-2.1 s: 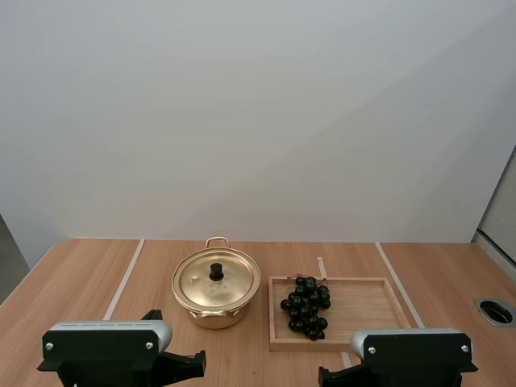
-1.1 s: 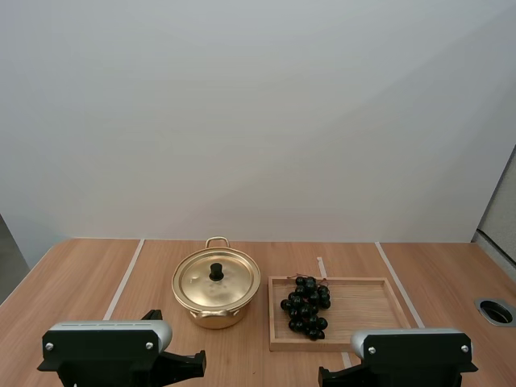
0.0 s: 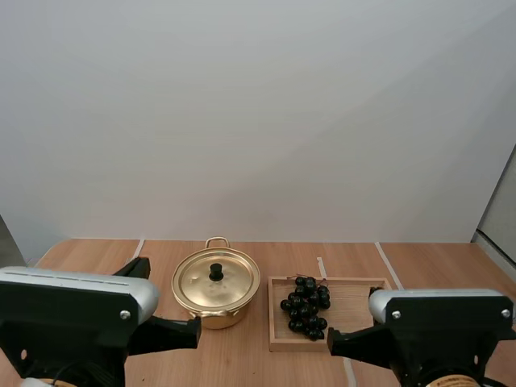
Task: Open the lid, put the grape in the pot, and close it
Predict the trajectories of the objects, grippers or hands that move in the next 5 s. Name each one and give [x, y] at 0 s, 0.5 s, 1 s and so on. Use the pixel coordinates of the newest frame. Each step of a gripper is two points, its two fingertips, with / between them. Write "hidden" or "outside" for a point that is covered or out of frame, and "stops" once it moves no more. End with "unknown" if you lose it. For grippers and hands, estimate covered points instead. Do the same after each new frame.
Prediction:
gold pot lid: [216, 278] [216, 278] [216, 278] [216, 278] [216, 278] [216, 278] [216, 278] [215, 278] [212, 227] [205, 186] [203, 178]
robot's left gripper: [148, 282]/[148, 282] [133, 267]/[133, 267] [102, 280]/[164, 287] [147, 256]/[195, 277] [189, 241]/[223, 262] [209, 246]/[236, 265] [209, 260]/[233, 278] [216, 268]/[225, 274] [214, 225]/[224, 233] [199, 161]/[213, 173] [198, 159]/[213, 171]
robot's right gripper: [375, 305]/[375, 305] [394, 284]/[394, 284] [360, 300]/[416, 299] [358, 302]/[413, 301] [352, 317]/[403, 313] [352, 316]/[403, 313] [352, 316]/[403, 313] [352, 317]/[403, 313] [336, 313]/[381, 308] [291, 284]/[328, 280] [286, 300]/[319, 294]

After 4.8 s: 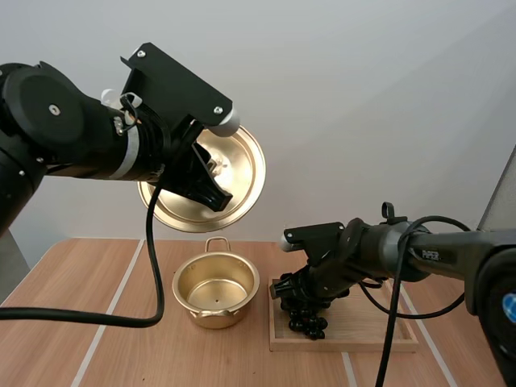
gold pot lid: [202, 177] [205, 180] [206, 182] [206, 182] [204, 169] [192, 103] [176, 55] [171, 58] [167, 59] [166, 59] [162, 62]
bunch of dark grapes: [306, 306] [306, 306] [305, 301] [303, 294] [296, 272] [265, 236] [225, 254] [220, 277] [214, 292] stops
robot's left gripper: [197, 158]/[212, 170] [199, 161]/[214, 173] [200, 163]/[214, 175] [200, 164]/[214, 176] [199, 161]/[214, 173] [179, 78]/[200, 92] [153, 26]/[181, 44] [145, 28]/[173, 46] [145, 29]/[173, 47] [145, 29]/[172, 47] [139, 31]/[166, 50]
robot's right gripper: [284, 299]/[319, 293] [285, 302]/[317, 297] [290, 303]/[315, 297] [296, 284]/[311, 280] [296, 253]/[310, 249] [250, 211]/[265, 206] [215, 238]/[228, 233] [217, 278]/[229, 273] [205, 284]/[218, 278] [195, 273]/[226, 257] [244, 264]/[245, 263]

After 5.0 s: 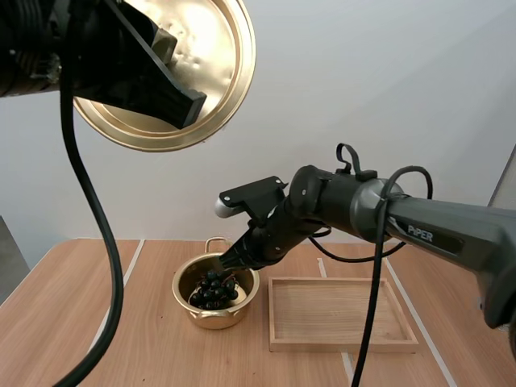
gold pot lid: [162, 62] [166, 74] [194, 179] [213, 253] [216, 271] [216, 277] stops
robot's left gripper: [139, 31]/[166, 50] [154, 55]/[176, 70] [195, 167]/[208, 178] [215, 238]/[224, 246] [217, 261]/[226, 269] [218, 266]/[226, 273] [212, 264]/[233, 285] [205, 233]/[231, 259] [207, 246]/[207, 246] [174, 238]/[174, 238] [152, 252]/[152, 252]
robot's right gripper: [244, 264]/[245, 263] [289, 275]/[289, 275] [337, 290]/[337, 290] [336, 302]/[336, 301] [336, 303]/[336, 303] [336, 303]/[336, 303] [336, 303]/[336, 303] [335, 295]/[336, 295] [344, 299]/[344, 299] [348, 270]/[348, 270] [366, 264]/[366, 264]

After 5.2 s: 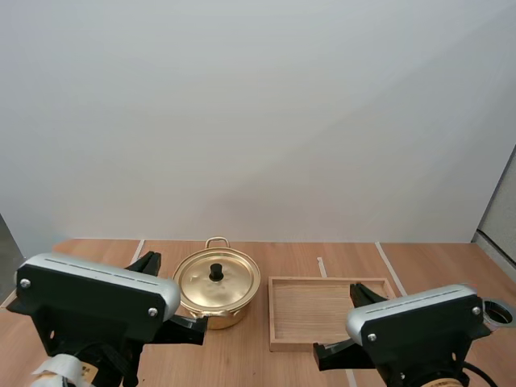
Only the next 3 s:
robot's left gripper: [155, 265]/[155, 265] [152, 296]/[152, 296] [156, 309]/[156, 309] [154, 326]/[154, 326] [153, 322]/[153, 322] stops
robot's right gripper: [356, 296]/[356, 296] [358, 316]/[359, 316] [353, 339]/[354, 339] stops

